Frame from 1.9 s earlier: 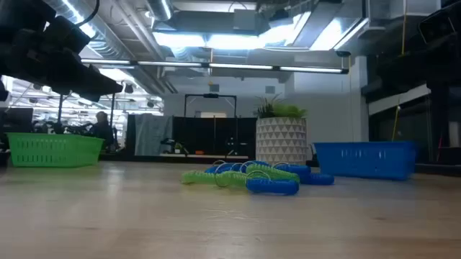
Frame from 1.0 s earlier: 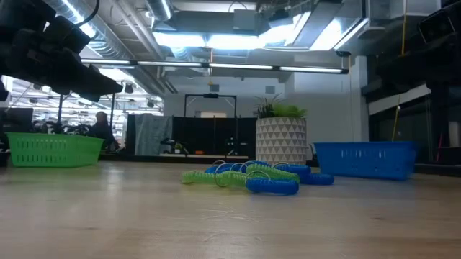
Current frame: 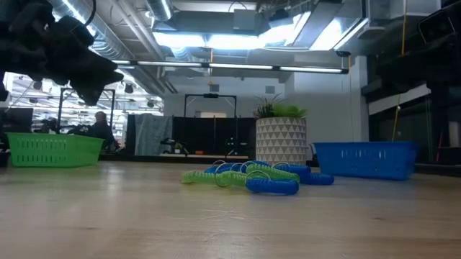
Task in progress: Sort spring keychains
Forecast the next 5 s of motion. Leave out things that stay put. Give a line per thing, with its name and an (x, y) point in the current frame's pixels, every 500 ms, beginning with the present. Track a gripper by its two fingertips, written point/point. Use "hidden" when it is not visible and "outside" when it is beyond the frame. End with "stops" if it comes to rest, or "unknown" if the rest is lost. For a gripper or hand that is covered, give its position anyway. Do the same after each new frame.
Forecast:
blue spring keychain: (225, 170) (225, 170) (225, 170) (225, 170) (225, 170) (225, 170) (225, 170) (225, 170) (224, 170) (223, 170) (233, 143)
robot's left gripper: (122, 77)/(117, 69) (139, 55)/(135, 52) (156, 74)/(150, 78) (173, 71)/(167, 77) (198, 101)/(190, 106) (225, 138)/(217, 147) (226, 158)/(220, 168) (223, 163)/(219, 169) (222, 171)/(221, 172) (229, 175)/(227, 177) (243, 141)/(243, 141)

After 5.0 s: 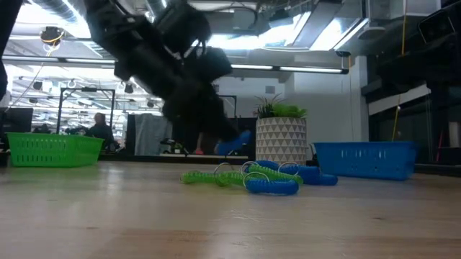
blue spring keychain: (233, 143) (237, 83) (235, 55) (235, 62) (239, 75) (237, 81) (230, 84) (228, 85) (231, 86) (233, 88) (242, 86)
robot's left gripper: (243, 141)/(243, 141) (247, 80)/(247, 80) (244, 54)/(244, 54) (244, 62)/(244, 62) (247, 77)/(248, 77) (242, 79)/(243, 79) (230, 82)/(231, 82) (229, 79)/(230, 79) (229, 78)/(230, 79) (232, 78)/(234, 78) (229, 76)/(234, 78)
robot's right gripper: (393, 64)/(379, 70) (393, 64)/(379, 70) (393, 61)/(379, 68) (374, 37)/(366, 51) (362, 49)/(355, 64) (312, 30)/(308, 44) (251, 49)/(255, 60) (236, 72)/(243, 81) (236, 72)/(241, 78) (240, 77)/(240, 78) (247, 81)/(248, 81)

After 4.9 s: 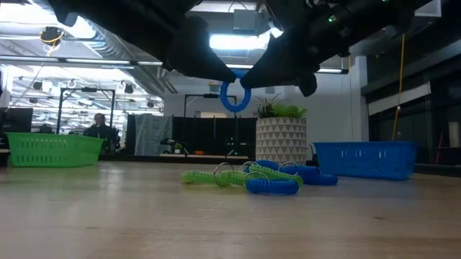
blue spring keychain: (235, 91) (270, 65) (301, 47) (316, 65) (343, 100) (373, 123) (376, 126) hidden hidden hidden hidden
robot's left gripper: (230, 78)/(234, 79) (223, 70)/(231, 74) (236, 78)/(241, 75) (233, 86)/(236, 82) (230, 91)/(233, 87) (230, 90)/(233, 87) (232, 89)/(235, 86) (230, 94)/(231, 89) (192, 135)/(180, 135) (201, 146)/(188, 153) (207, 163)/(195, 167)
robot's right gripper: (243, 81)/(243, 81) (279, 62)/(279, 62) (312, 34)/(312, 35) (320, 56)/(321, 56) (344, 96)/(345, 96) (372, 114)/(373, 113) (382, 122)/(390, 119) (350, 123)/(364, 121) (330, 103)/(338, 111) (332, 88)/(337, 98) (324, 82)/(331, 93)

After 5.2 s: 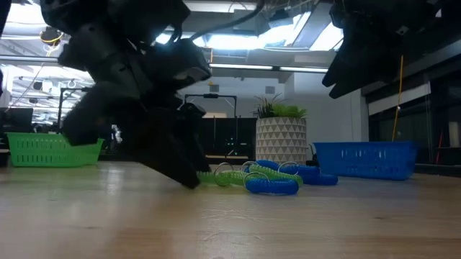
green spring keychain: (204, 178) (204, 177) (187, 125) (170, 70) (162, 49) (150, 51) (132, 57) (119, 63) (104, 71) (91, 78) (79, 85)
robot's left gripper: (210, 179)/(199, 186) (201, 189)/(198, 191) (184, 134)/(183, 135) (172, 63)/(172, 63) (169, 39)/(169, 39) (153, 51)/(153, 51) (133, 55)/(133, 55) (124, 61)/(125, 61) (106, 72)/(106, 73) (104, 74)/(104, 74) (87, 87)/(88, 87)
robot's right gripper: (324, 81)/(331, 93) (322, 79)/(329, 91) (319, 76)/(326, 89) (315, 75)/(323, 86) (353, 84)/(349, 98) (365, 54)/(354, 71) (419, 1)/(383, 35) outside/(412, 31) outside/(433, 33) outside/(426, 27) outside/(415, 33)

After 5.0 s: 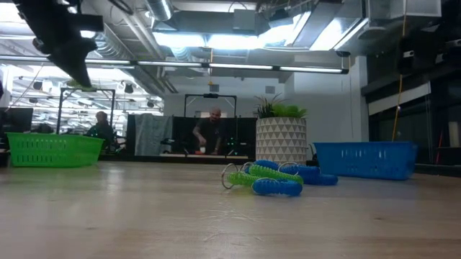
green spring keychain: (79, 85) (66, 95) (64, 101) hidden hidden hidden hidden hidden hidden hidden hidden
blue spring keychain: (262, 168) (262, 168) (262, 168) (262, 168) (262, 168) (262, 168) (262, 168) (262, 168) (261, 167) (252, 165) (246, 169)
robot's left gripper: (87, 87)/(88, 87) (72, 96)/(73, 96) (70, 96)/(72, 98) (74, 95)/(79, 98) (117, 87)/(122, 86) (174, 68)/(178, 63) (208, 107)/(212, 105) (237, 151)/(241, 152) (258, 159)/(262, 159) (244, 168)/(244, 173) (247, 141)/(247, 144)

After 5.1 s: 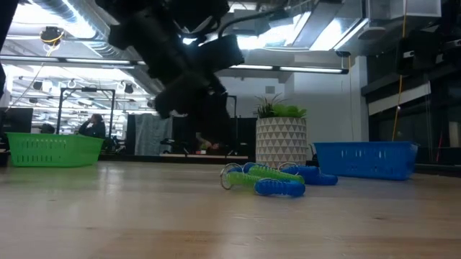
green spring keychain: hidden hidden hidden hidden hidden hidden hidden (204, 50) (177, 53) (136, 56) (114, 50)
blue spring keychain: (246, 170) (246, 170) (246, 170) (247, 170) (247, 170) (239, 171) (239, 174) (240, 176) stops
robot's left gripper: (238, 144)/(237, 149) (228, 153)/(220, 160) (240, 155)/(230, 161) (241, 173)/(230, 180) (232, 185)/(224, 189) (215, 182)/(215, 182) (218, 121)/(218, 121) (210, 69)/(210, 69) (178, 67)/(178, 67) (133, 61)/(133, 61) (111, 54)/(111, 54)

